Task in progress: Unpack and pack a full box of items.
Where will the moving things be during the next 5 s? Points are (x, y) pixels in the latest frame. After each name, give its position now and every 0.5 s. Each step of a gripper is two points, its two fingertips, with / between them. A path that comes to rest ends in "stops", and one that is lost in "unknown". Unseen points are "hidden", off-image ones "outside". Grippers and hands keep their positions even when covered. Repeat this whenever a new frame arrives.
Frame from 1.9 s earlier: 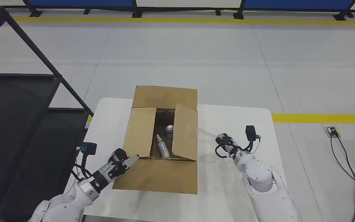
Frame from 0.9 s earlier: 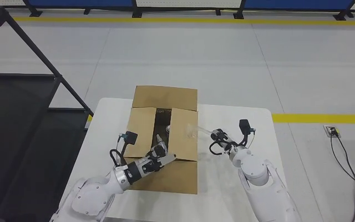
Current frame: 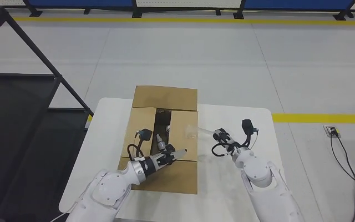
clear tape strip: (200, 132) (204, 132) (205, 132) (207, 132) (208, 132) (209, 132) (211, 132) (212, 132) (212, 131) (211, 129) (211, 127)
robot's left gripper: (172, 149)/(186, 150) (173, 150)/(187, 151) (173, 150)/(188, 151) (174, 151)/(188, 152) (174, 151)/(188, 152) (174, 151)/(189, 152) (175, 151)/(190, 153) (175, 151)/(190, 153) (175, 150)/(190, 152) (163, 141)/(178, 145) (161, 142)/(176, 144)
robot's right gripper: (215, 129)/(215, 129) (220, 131)/(221, 131) (223, 131)/(223, 131) (226, 132)/(226, 132) (225, 131)/(226, 134) (226, 129)/(229, 137) (230, 130)/(233, 139) (234, 130)/(236, 139) (235, 130)/(237, 139) (231, 125)/(234, 134) (230, 122)/(234, 133)

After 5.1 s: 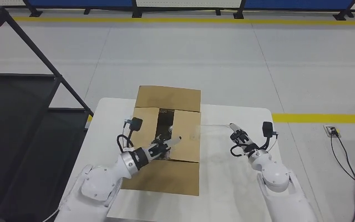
clear tape strip: (211, 127) (211, 127) (213, 127) (214, 127) (215, 127) (216, 127) (217, 127) (211, 143) stops
robot's left gripper: (167, 140)/(180, 138) (193, 128)/(206, 119) (197, 128)/(211, 118) (197, 129)/(211, 119) (197, 130)/(211, 120) (196, 132)/(210, 121) (196, 132)/(209, 122) (196, 132)/(209, 122) (197, 127)/(209, 116) (178, 113)/(184, 103) (122, 133)/(124, 125)
robot's right gripper: (230, 122)/(234, 133) (230, 124)/(235, 135) (231, 124)/(237, 136) (233, 125)/(239, 140) (239, 125)/(245, 142) (241, 126)/(247, 144) (243, 125)/(249, 143) (246, 125)/(251, 143) (244, 122)/(249, 140) (237, 110)/(246, 124) (229, 102)/(241, 113)

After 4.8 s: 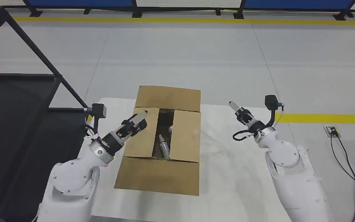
cardboard box: (163, 140) (163, 140) (163, 140) (163, 140) (164, 135) (163, 131) (162, 131) (163, 132) (163, 132) (163, 131) (162, 135)
robot's left gripper: (143, 119)/(146, 112) (116, 139)/(120, 131) (114, 173)/(113, 159) (126, 180)/(125, 166) (128, 173)/(120, 160) (129, 162)/(118, 147) (130, 153)/(118, 136) (133, 151)/(121, 133) (133, 148)/(122, 129) (135, 146)/(125, 126) (138, 142)/(129, 120)
robot's right gripper: (229, 102)/(241, 113) (225, 104)/(236, 115) (216, 91)/(222, 103) (210, 89)/(218, 101) (198, 95)/(207, 108) (193, 91)/(199, 105) (195, 90)/(199, 104) (192, 94)/(201, 107) (192, 92)/(202, 107) (195, 86)/(199, 101) (195, 88)/(198, 99)

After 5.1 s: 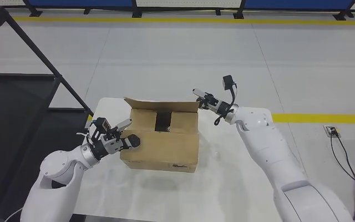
cardboard box: (161, 137) (161, 140) (161, 140) (161, 140) (161, 140) (160, 140) (159, 140) (157, 140) stops
robot's left gripper: (139, 141)/(130, 119) (142, 139)/(138, 118) (144, 135)/(142, 114) (144, 131)/(144, 111) (142, 126)/(138, 106) (141, 127)/(137, 108) (139, 127)/(134, 107) (137, 126)/(133, 106) (135, 126)/(130, 106) (137, 124)/(132, 103) (138, 125)/(134, 104)
robot's right gripper: (194, 90)/(197, 100) (188, 95)/(194, 108) (179, 105)/(187, 120) (178, 110)/(185, 126) (179, 116)/(186, 132) (182, 117)/(187, 132) (194, 112)/(196, 126) (192, 118)/(198, 131) (186, 117)/(192, 131) (193, 111)/(200, 125) (200, 130)/(211, 134)

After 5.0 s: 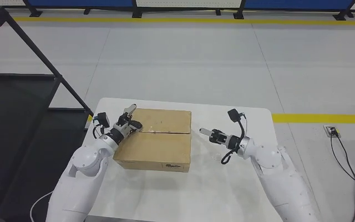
clear tape strip: (204, 145) (204, 144) (205, 142) (206, 139) (211, 130) (213, 125) (214, 126) (215, 127) (216, 131) (216, 135) (212, 139)
robot's right gripper: (200, 130)/(211, 134) (198, 140)/(214, 141) (196, 152)/(222, 147) (198, 142)/(225, 141) (202, 131)/(228, 135) (204, 126)/(226, 136) (207, 120)/(219, 134) (212, 126)/(222, 140) (215, 132)/(224, 146) (219, 139)/(228, 153) (222, 141)/(228, 154)

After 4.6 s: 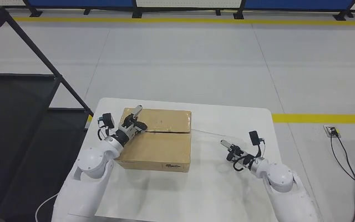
clear tape strip: (216, 136) (212, 139) (207, 142) (204, 145) (203, 145) (202, 146) (202, 143) (207, 135) (206, 134) (204, 135) (208, 128)
robot's left gripper: (143, 126)/(140, 105) (142, 126)/(138, 106) (141, 126)/(137, 106) (140, 127)/(136, 106) (141, 126)/(136, 106) (140, 127)/(135, 107) (139, 126)/(134, 106) (139, 127)/(134, 107) (139, 127)/(134, 107) (139, 126)/(135, 106) (137, 126)/(132, 106)
robot's right gripper: (221, 140)/(229, 154) (222, 142)/(227, 154) (215, 135)/(218, 144) (202, 143)/(207, 150) (196, 145)/(202, 153) (197, 151)/(201, 156) (192, 145)/(197, 154) (202, 126)/(203, 139) (199, 128)/(201, 139) (195, 128)/(197, 140) (208, 118)/(204, 129)

